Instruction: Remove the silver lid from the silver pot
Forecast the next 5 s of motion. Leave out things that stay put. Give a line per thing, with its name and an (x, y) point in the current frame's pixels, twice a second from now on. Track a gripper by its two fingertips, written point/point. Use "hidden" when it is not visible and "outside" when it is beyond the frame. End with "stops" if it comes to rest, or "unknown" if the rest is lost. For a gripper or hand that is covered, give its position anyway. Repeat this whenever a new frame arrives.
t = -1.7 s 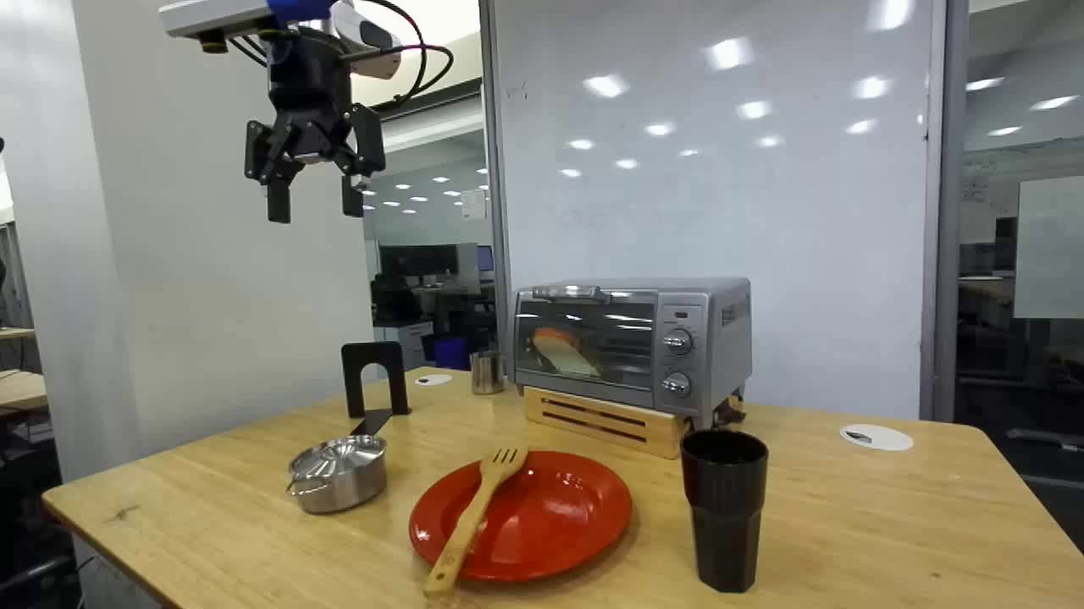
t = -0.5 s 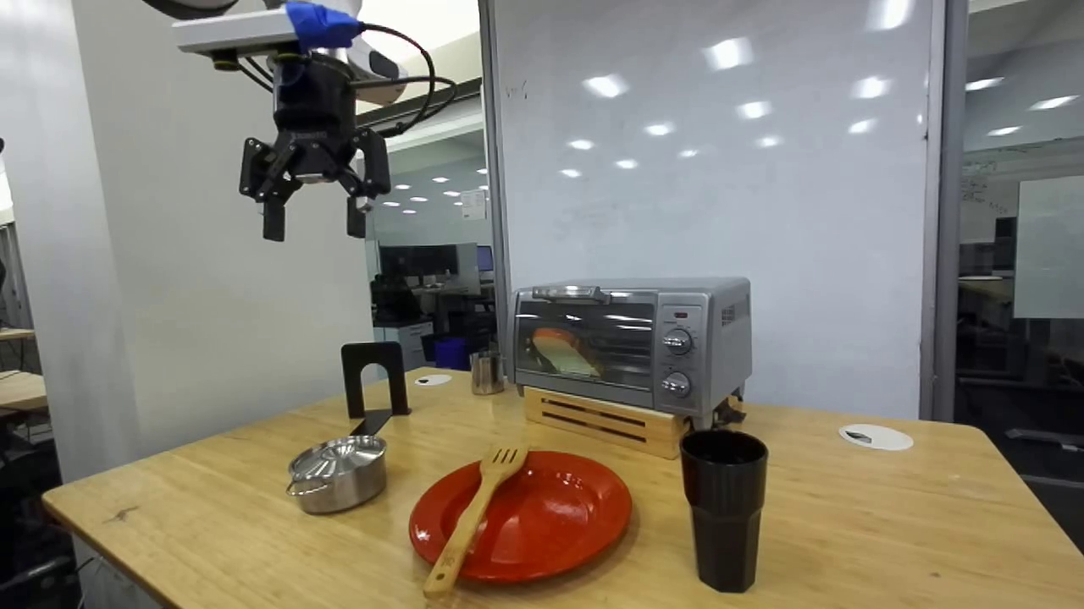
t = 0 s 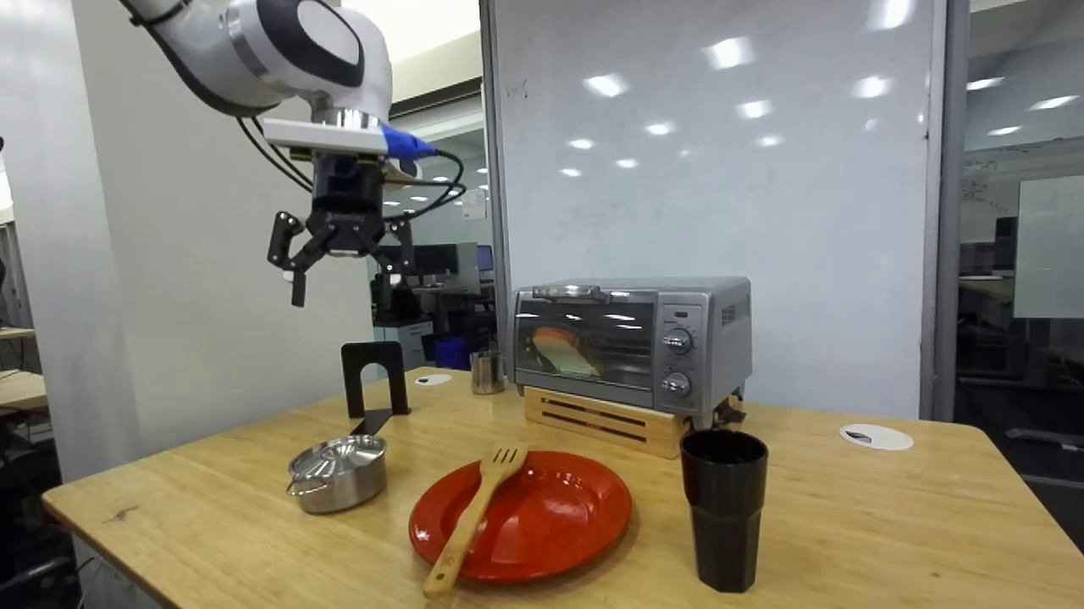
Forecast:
gripper: (387, 307)/(307, 307) (390, 341)/(311, 342) (387, 346)/(309, 346) (362, 390)/(294, 389) (359, 415)/(310, 413) (363, 414)/(326, 412) (364, 406)/(332, 414) (342, 410)/(320, 429) (325, 422)/(312, 440) (333, 421)/(331, 438) (340, 425)/(339, 441)

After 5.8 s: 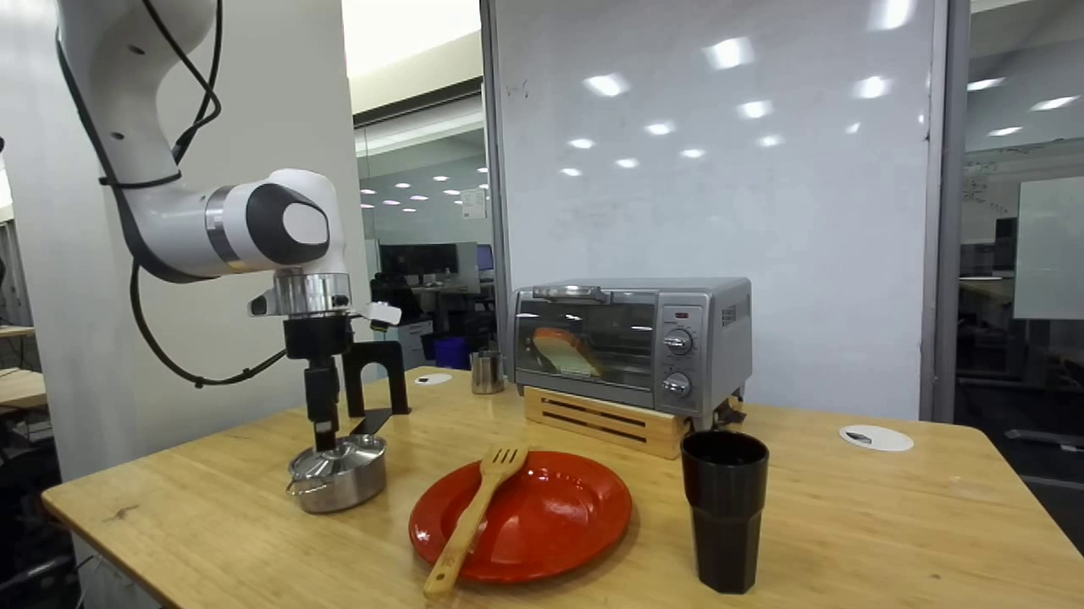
silver lid: (337, 457) (337, 457) (339, 457) (346, 454) (339, 447) (326, 434) (321, 407) (339, 386) (367, 363) (391, 357) (414, 378)
gripper: (332, 431)/(332, 447) (333, 435)/(336, 452) (336, 445)/(340, 460) (342, 443)/(344, 449) (340, 446)/(340, 447) (325, 433)/(325, 433) (314, 401)/(314, 402) (332, 380)/(331, 381) (364, 359)/(364, 360) (389, 353)/(389, 354) (411, 373)/(410, 373)

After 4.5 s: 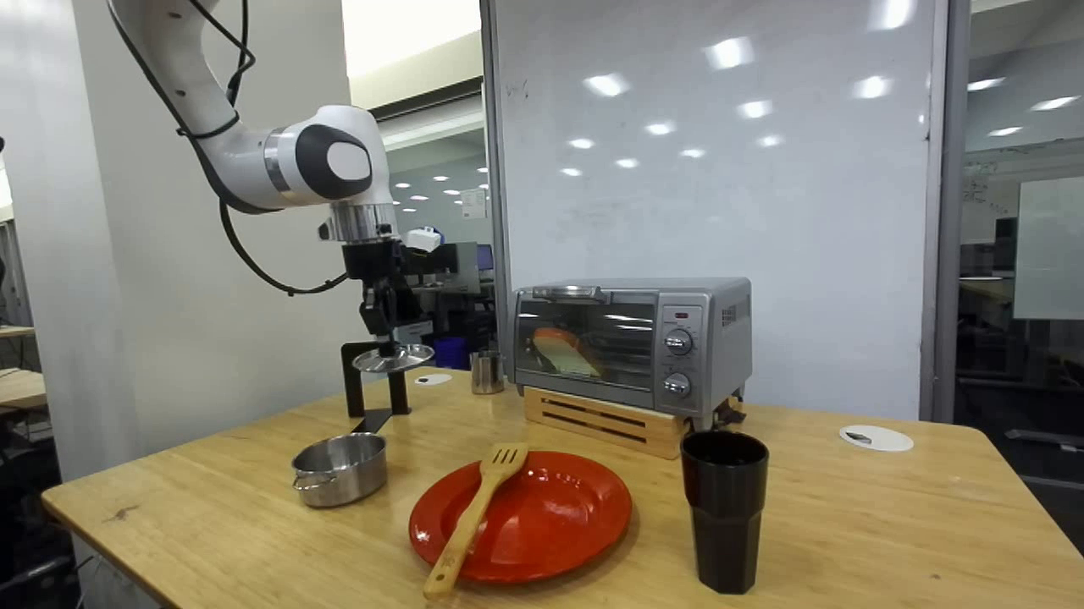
silver lid: (393, 357) (415, 379) (419, 400) (422, 422) (425, 433) (428, 436) (430, 438) stops
gripper: (391, 354)/(390, 354) (412, 375)/(412, 375) (423, 403)/(423, 404) (421, 422)/(421, 423) (423, 428)/(423, 429) (424, 431)/(424, 431) (428, 431)/(428, 431) (430, 428)/(430, 434) (429, 412)/(428, 427) (408, 373)/(404, 390) (367, 342)/(356, 358)

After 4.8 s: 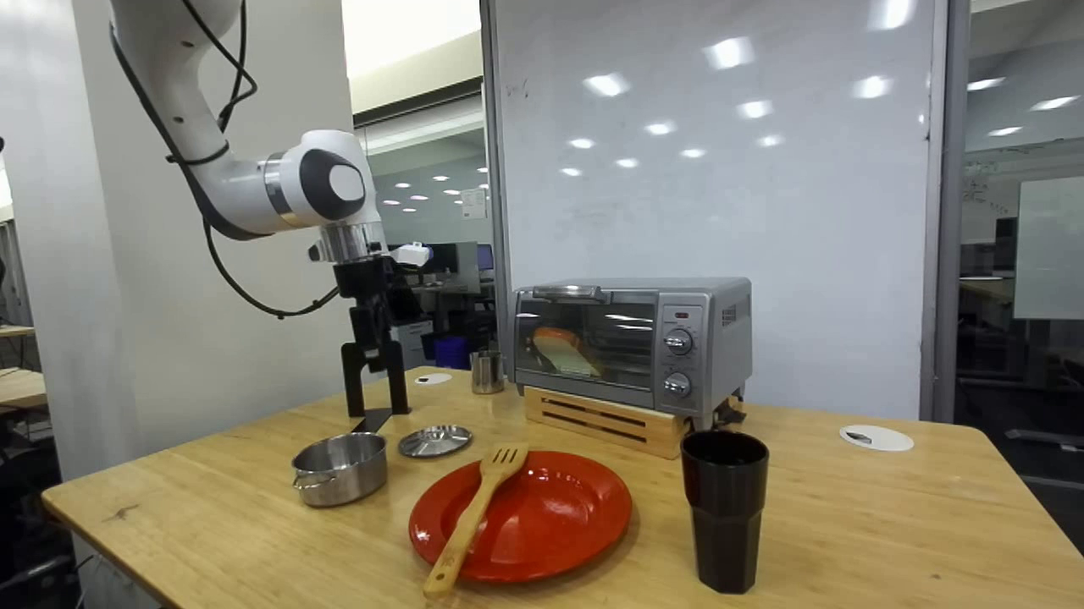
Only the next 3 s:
gripper: (387, 354)/(381, 369) (337, 324)/(319, 343) (332, 289)/(293, 312) (376, 270)/(318, 297) (435, 271)/(366, 301) (458, 306)/(386, 335) (458, 319)/(387, 346)

